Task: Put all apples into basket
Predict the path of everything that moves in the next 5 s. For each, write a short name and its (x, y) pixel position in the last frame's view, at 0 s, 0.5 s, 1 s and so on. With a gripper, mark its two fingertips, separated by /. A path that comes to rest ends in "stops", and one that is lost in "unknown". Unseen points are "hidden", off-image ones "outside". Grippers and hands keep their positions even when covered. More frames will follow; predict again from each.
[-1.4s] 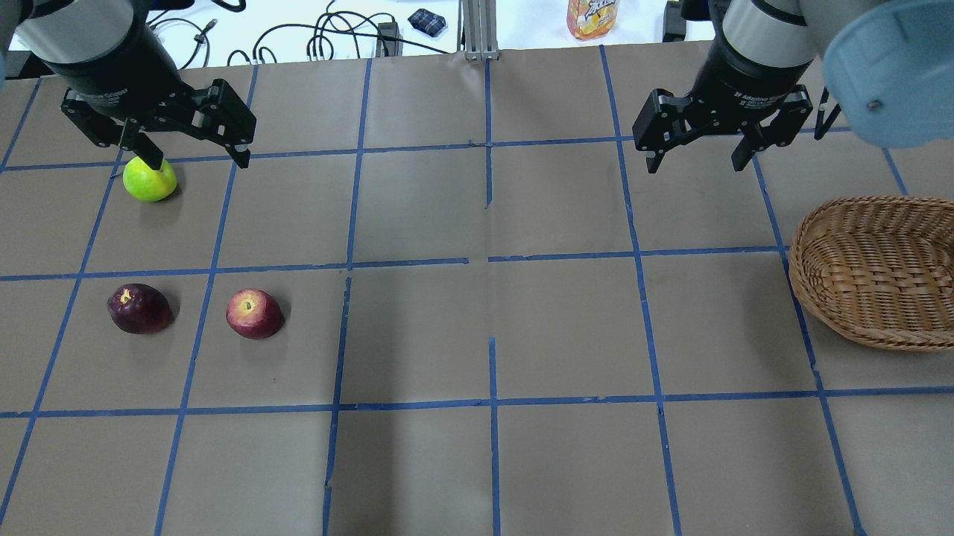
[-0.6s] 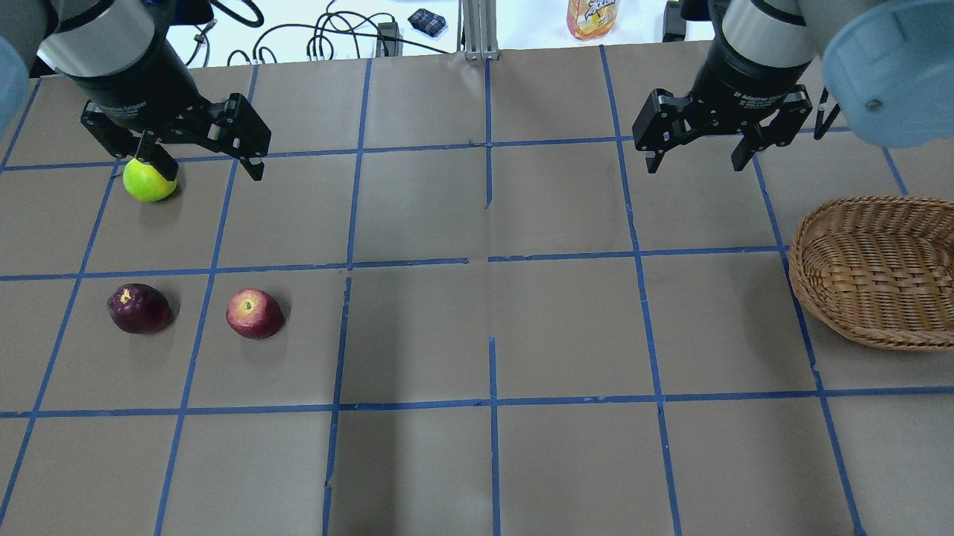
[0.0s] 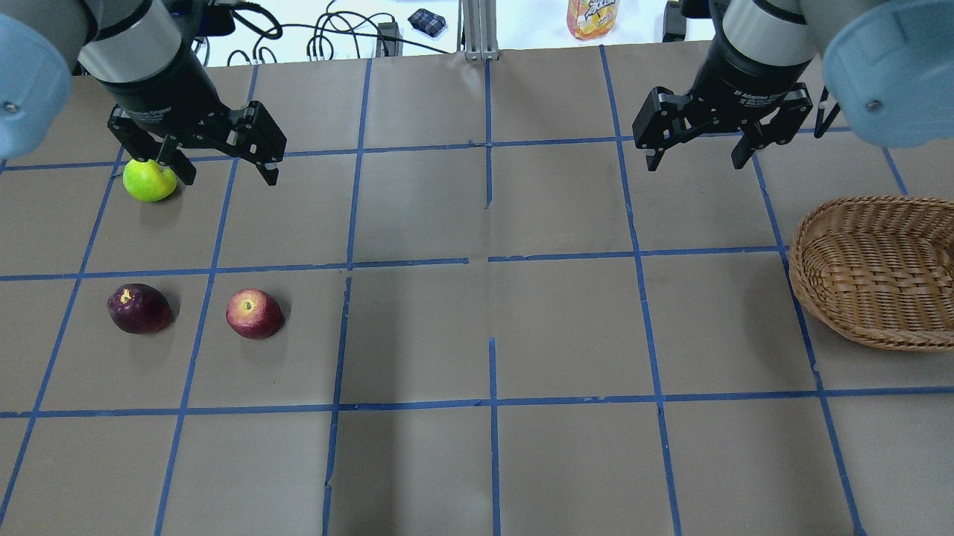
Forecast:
red apple: (255, 314) (255, 314) (255, 314) (255, 314) (253, 314) (252, 313) (304, 273) (422, 230) (484, 225) stops
robot's left gripper: (197, 181)/(272, 181) (227, 245)/(291, 245) (220, 275)/(279, 275) (216, 301)/(272, 298) (221, 308)/(274, 303) (236, 313)/(279, 309) (282, 269)/(324, 262) (406, 225)/(447, 215) (461, 228)/(505, 218) (420, 199)/(470, 186) (238, 202)/(294, 197)
robot's right gripper: (653, 165)/(731, 163) (653, 164)/(731, 163) (652, 164)/(731, 163) (651, 164)/(728, 163) (649, 157)/(726, 155) (649, 155)/(726, 154) (649, 155)/(726, 154) (649, 157)/(726, 155) (650, 157)/(727, 155) (637, 150)/(711, 149) (529, 159)/(591, 162)

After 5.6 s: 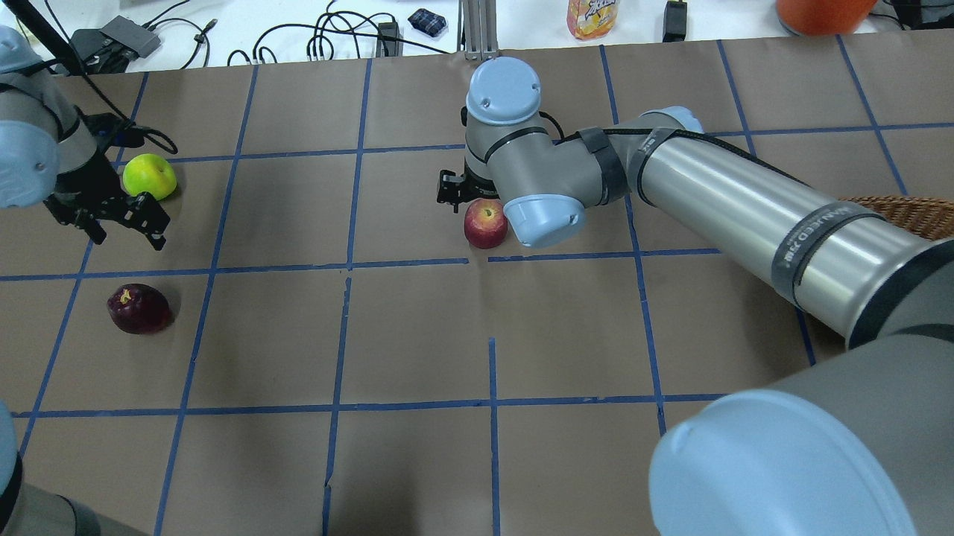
red apple: (486, 223) (491, 222) (575, 181) (751, 179) (927, 232) (937, 273) (932, 275) (932, 275) hidden hidden hidden
dark purple apple: (139, 308) (139, 308) (141, 303) (173, 257) (361, 205) (457, 220) (473, 223) (483, 225) stops
robot's left gripper: (108, 242)/(163, 247) (100, 297)/(149, 297) (127, 311)/(170, 312) (147, 267)/(189, 268) (335, 213)/(380, 205) (438, 229)/(480, 216) (460, 230)/(505, 214) (356, 173)/(410, 158) (152, 159)/(207, 159) (83, 161)/(132, 167) (77, 180)/(122, 184)
robot's right gripper: (460, 207)/(512, 209) (470, 221)/(517, 220) (533, 173)/(576, 174) (722, 176)/(769, 172) (898, 234)/(944, 222) (935, 265)/outside (885, 235)/(940, 219) (691, 201)/(749, 199) (536, 180)/(590, 188) (468, 190)/(520, 198) (465, 213)/(514, 220)

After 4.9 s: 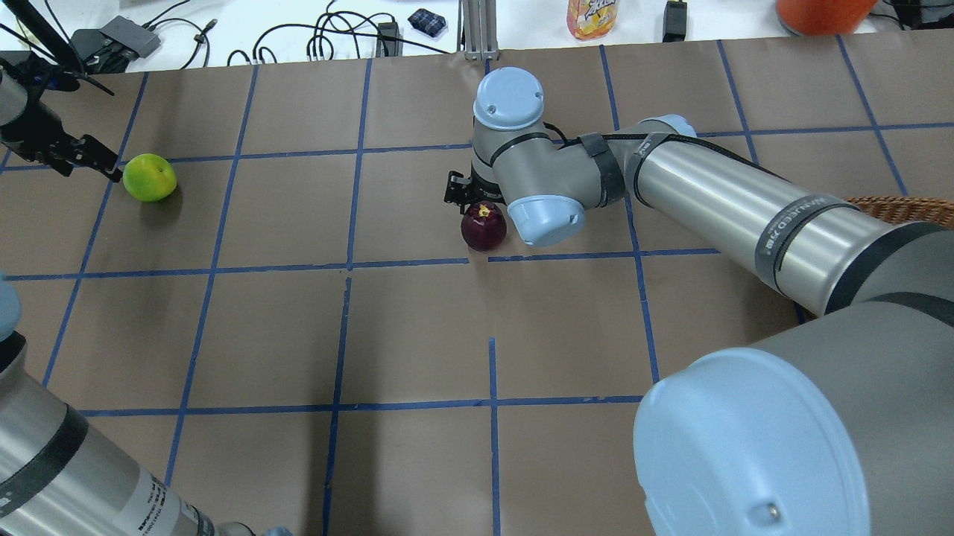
dark purple apple: (483, 225) (486, 227) (541, 200) (696, 188) (837, 224) (894, 264) (892, 267) (893, 268) (893, 268) hidden hidden
green apple: (149, 177) (149, 177) (149, 177) (145, 176) (167, 159) (257, 163) (396, 210) (470, 238) (473, 240) stops
robot's left gripper: (74, 173)/(120, 178) (87, 187)/(131, 186) (117, 183)/(155, 175) (131, 187)/(167, 180) (136, 169)/(168, 163) (240, 168)/(277, 164) (401, 221)/(443, 215) (457, 249)/(498, 244) (416, 201)/(471, 194) (288, 155)/(355, 150) (208, 160)/(287, 159)
robot's right gripper: (465, 208)/(515, 215) (465, 219)/(509, 225) (498, 198)/(540, 203) (660, 173)/(707, 174) (832, 218)/(876, 212) (865, 261)/(909, 252) (858, 241)/(916, 229) (733, 188)/(796, 186) (601, 188)/(661, 198) (505, 193)/(560, 205) (455, 215)/(507, 225)

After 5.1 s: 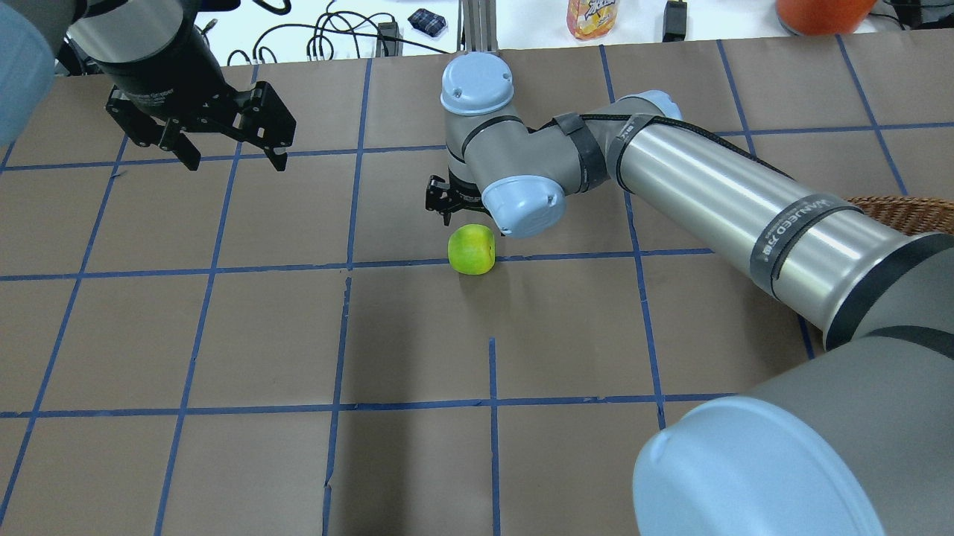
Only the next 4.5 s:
green apple: (473, 249) (473, 249) (502, 237) (606, 201) (771, 215) (827, 239) (839, 267) (850, 292) stops
robot's left gripper: (202, 165)/(281, 164) (179, 152)/(259, 147) (163, 144)/(243, 136) (167, 147)/(246, 139) (168, 148)/(247, 141) stops
robot's right gripper: (451, 221)/(502, 231) (450, 239)/(500, 247) (462, 237)/(502, 240) (580, 192)/(624, 193) (747, 204)/(795, 201) (824, 247)/(870, 241) (832, 246)/(892, 235) (842, 183)/(912, 181) (722, 148)/(803, 157) (649, 144)/(729, 148)

